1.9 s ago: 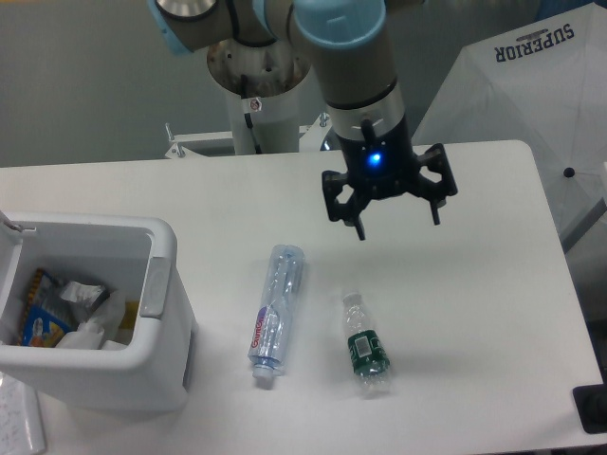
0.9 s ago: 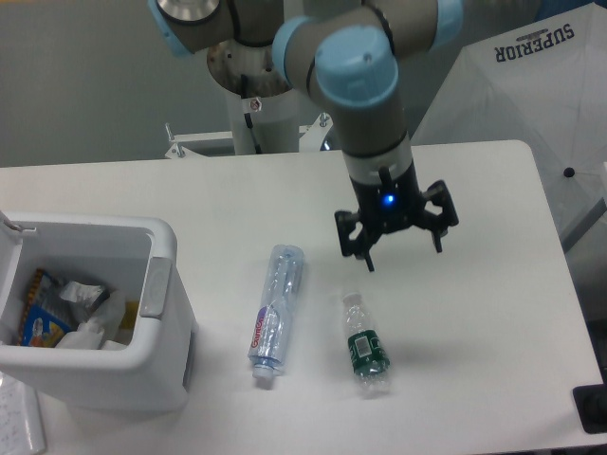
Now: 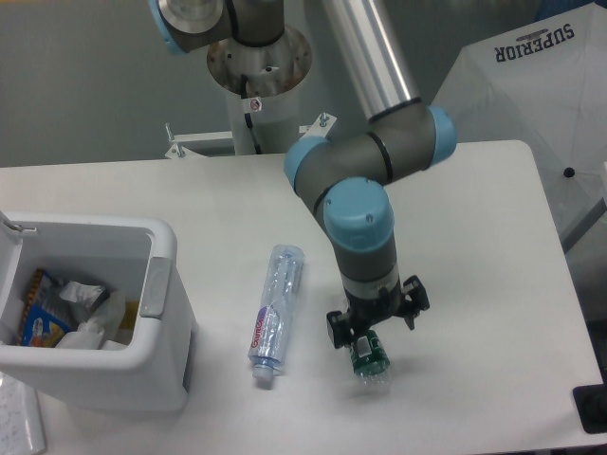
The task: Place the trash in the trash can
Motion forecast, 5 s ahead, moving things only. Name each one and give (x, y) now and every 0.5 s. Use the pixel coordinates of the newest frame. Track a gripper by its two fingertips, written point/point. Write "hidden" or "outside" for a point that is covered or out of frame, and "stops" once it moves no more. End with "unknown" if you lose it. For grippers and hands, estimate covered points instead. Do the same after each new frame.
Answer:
small bottle with green label: (365, 344) (365, 344) (365, 344) (365, 344) (365, 344) (365, 344) (365, 344) (365, 344) (366, 342) (373, 342) (390, 351)
gripper: (411, 330)/(360, 353) (409, 351)/(359, 372) (403, 365)/(351, 378) (399, 367)/(348, 380) (401, 371)/(350, 384) (397, 373)/(352, 384) (396, 374)/(355, 384) (393, 374)/(358, 383) (394, 375)/(360, 383) (400, 371)/(365, 381) (423, 375)/(385, 387)

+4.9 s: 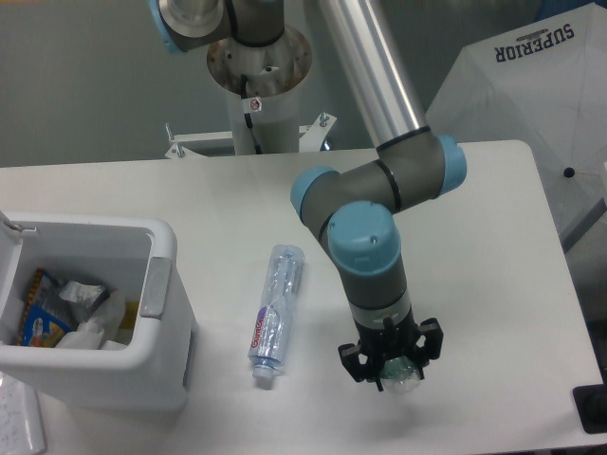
small bottle with green label: (389, 351) (399, 351) (282, 301) (116, 276) (102, 302) (122, 304) (130, 304) stops
gripper: (418, 374)/(380, 385) (440, 381)/(393, 402) (337, 324)/(273, 340) (107, 299)/(34, 300) (52, 316)/outside (79, 290)/outside (328, 287)/(253, 309) (345, 300)/(282, 312) (340, 326)/(283, 324) (322, 335)/(269, 329) (300, 343)/(247, 338)

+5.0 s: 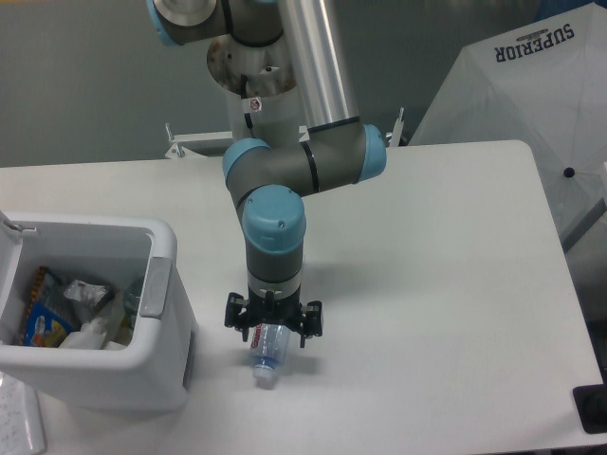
clear bottle with red lettering: (276, 314) (276, 314) (276, 314) (277, 314) (280, 316) (282, 316) (292, 322) (308, 332) (341, 337) (360, 325) (246, 280)
gripper: (300, 343)/(247, 338) (295, 346)/(244, 340) (295, 350)/(244, 343) (298, 350)/(253, 345) (293, 350)/(258, 347) (294, 350)/(259, 346) (298, 349)/(264, 346) (318, 361)/(282, 358) (392, 388)/(344, 397) (417, 348)/(360, 367) (315, 282)/(246, 298)

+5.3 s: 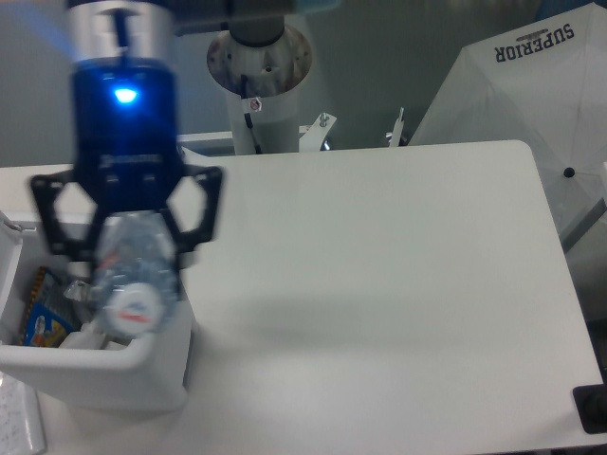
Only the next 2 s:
clear bottle with red lettering: (136, 267) (51, 282) (69, 298) (107, 309) (106, 318)
gripper: (171, 296)/(95, 303) (78, 317)/(7, 318) (64, 331)/outside (106, 306)/(17, 306) (328, 294)/(249, 312)

